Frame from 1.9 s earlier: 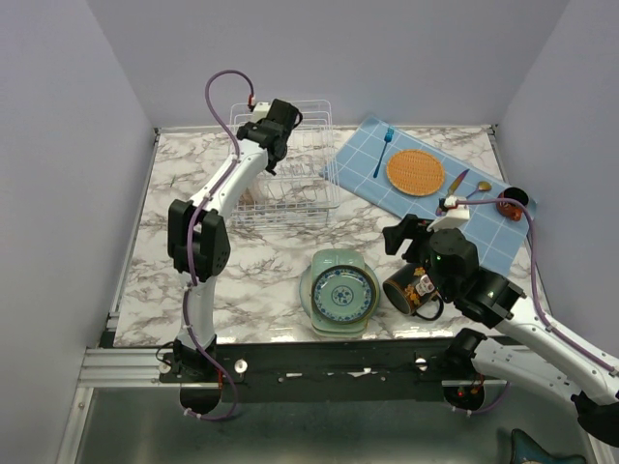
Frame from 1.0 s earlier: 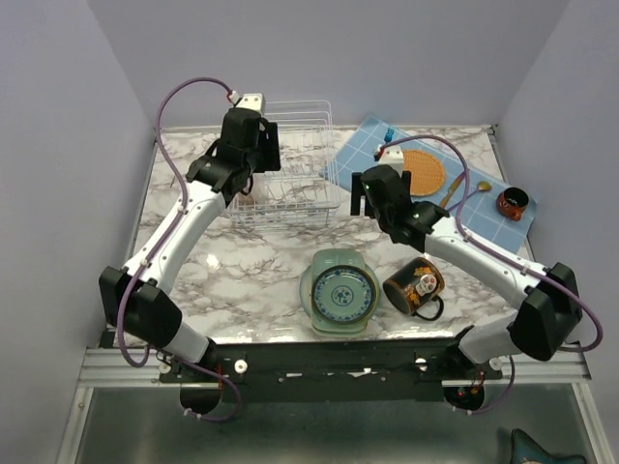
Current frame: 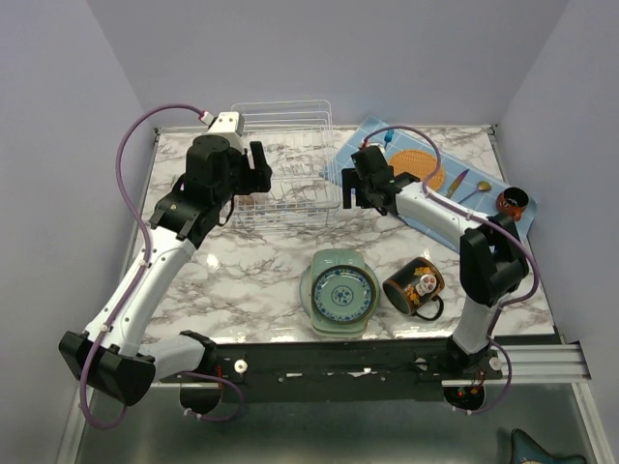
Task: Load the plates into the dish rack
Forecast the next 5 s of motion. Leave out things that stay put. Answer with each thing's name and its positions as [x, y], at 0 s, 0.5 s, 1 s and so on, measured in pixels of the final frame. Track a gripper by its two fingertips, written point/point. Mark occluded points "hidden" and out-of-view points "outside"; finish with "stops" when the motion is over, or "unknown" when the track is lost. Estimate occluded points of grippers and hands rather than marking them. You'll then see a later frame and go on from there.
robot's left gripper: [241, 169]/[270, 170] [242, 175]/[270, 175] [242, 178]/[270, 178] [241, 178]/[271, 179] [256, 188]/[287, 191] [264, 201]/[293, 203] [269, 211]/[297, 213] [276, 219]/[304, 223] stops
robot's right gripper: [348, 203]/[376, 200] [340, 206]/[368, 202] [331, 209]/[357, 203] [337, 211]/[365, 206] [353, 218]/[381, 211] [360, 259]/[373, 254] [361, 271]/[369, 269] [361, 277]/[368, 274] [360, 277]/[368, 274] [364, 278]/[369, 276] [366, 275]/[366, 275]

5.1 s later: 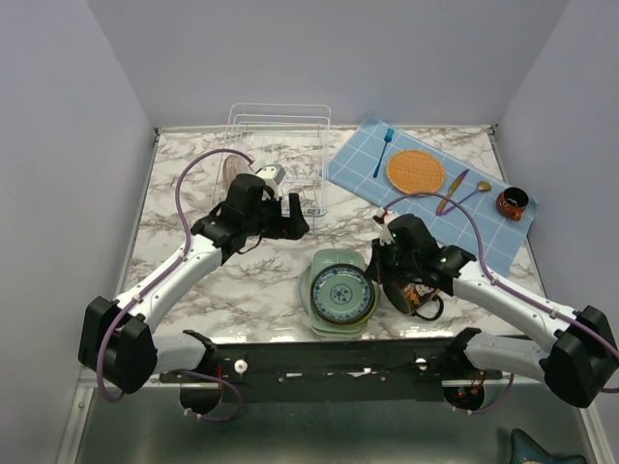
blue floral plate: [341, 293] [340, 288] [341, 273] [342, 264] [339, 254] [339, 251] hidden hidden hidden hidden hidden
robot's left gripper: [281, 224]/[308, 228] [283, 236]/[309, 239] [295, 236]/[319, 239] [305, 246]/[324, 248] [315, 251]/[326, 252] [323, 249]/[323, 249] [322, 242]/[322, 242] [280, 135]/[280, 135] [240, 143]/[240, 143] [239, 161]/[239, 161] [245, 169]/[245, 169]
robot's right gripper: [366, 274]/[366, 274] [366, 272]/[366, 272] [369, 258]/[369, 258] [371, 253]/[371, 253] [371, 244]/[371, 244] [368, 242]/[368, 242] [391, 221]/[414, 226] [404, 222]/[428, 227] [396, 226]/[421, 231] stops

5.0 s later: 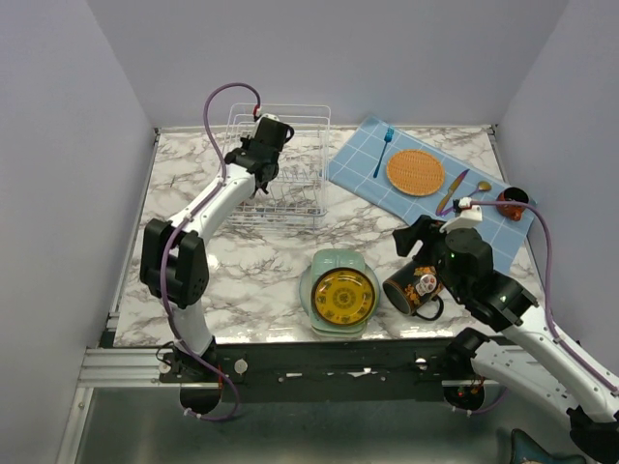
robot's left gripper: [245, 169]/[245, 169] [247, 171]/[247, 171] [248, 177]/[248, 177] [251, 180]/[251, 180] [247, 182]/[253, 183] [244, 175]/[253, 177] [243, 155]/[256, 158] [261, 166]/[276, 168] [268, 179]/[283, 181] [271, 182]/[285, 184] [271, 186]/[285, 188]
robot's right gripper: [395, 231]/[421, 235] [396, 232]/[421, 236] [396, 232]/[421, 236] [396, 232]/[421, 236] [396, 232]/[421, 236] [395, 233]/[421, 237] [392, 237]/[419, 240] [368, 261]/[386, 257] [362, 270]/[376, 264] [360, 274]/[371, 270] [359, 279]/[367, 275]

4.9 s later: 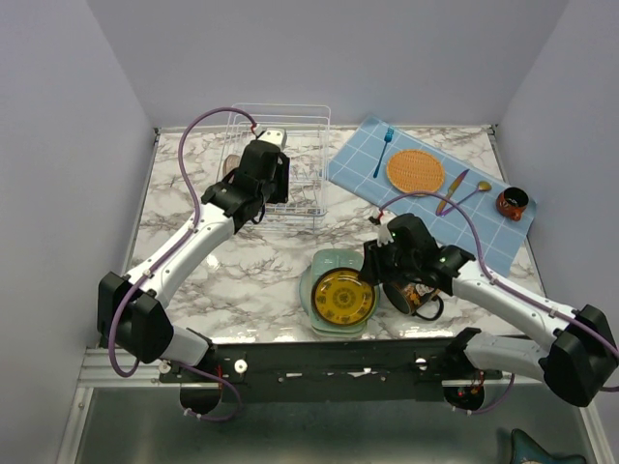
yellow patterned plate: [343, 296] [343, 301] [342, 294] [343, 286] [341, 281] [341, 268] [343, 264] [347, 264] [348, 263] stops
robot's left gripper: [271, 185]/[285, 187] [271, 186]/[285, 188] [275, 188]/[288, 190] [290, 210]/[302, 211] [298, 237]/[308, 238] [306, 249]/[315, 249] [318, 255]/[325, 256] [325, 257]/[331, 258] [328, 262]/[334, 262] stops
robot's right gripper: [358, 277]/[368, 273] [361, 279]/[364, 277] [364, 273]/[364, 273] [367, 268]/[367, 268] [366, 267]/[366, 267] [370, 255]/[370, 255] [370, 253]/[370, 253] [377, 252]/[377, 252] [377, 251]/[377, 251] [379, 250]/[379, 250] [376, 243]/[399, 246]

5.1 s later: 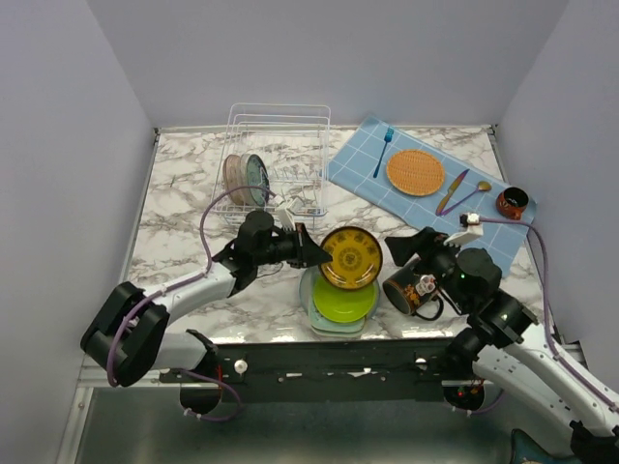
yellow patterned plate: [350, 258] [319, 170] hidden hidden hidden hidden [268, 179] stops
robot's left gripper: [331, 255]/[331, 255] [299, 173]/[299, 173] [258, 153]/[258, 153] [254, 162]/[254, 162] [259, 170]/[259, 170] [261, 178]/[261, 178] [254, 178]/[260, 180] [247, 175]/[262, 179] [252, 145]/[273, 147] [270, 181]/[290, 183] [273, 181]/[291, 182]
robot's right gripper: [388, 237]/[411, 241] [408, 231]/[431, 237] [404, 233]/[429, 239] [404, 236]/[429, 242] [404, 237]/[429, 243] [401, 238]/[427, 244] [400, 239]/[426, 244] [398, 239]/[425, 245] [381, 247]/[409, 249] [363, 265]/[382, 263] [360, 273]/[376, 270]

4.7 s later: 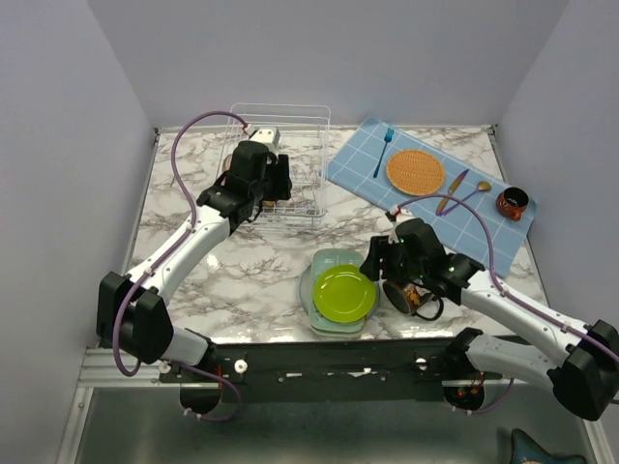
robot's right gripper: [361, 269]/[378, 266] [360, 276]/[377, 273] [360, 280]/[373, 277] [360, 281]/[372, 278] [360, 282]/[373, 279] [360, 286]/[374, 283] [361, 287]/[371, 285] [364, 288]/[369, 286] [366, 285]/[366, 285] stops

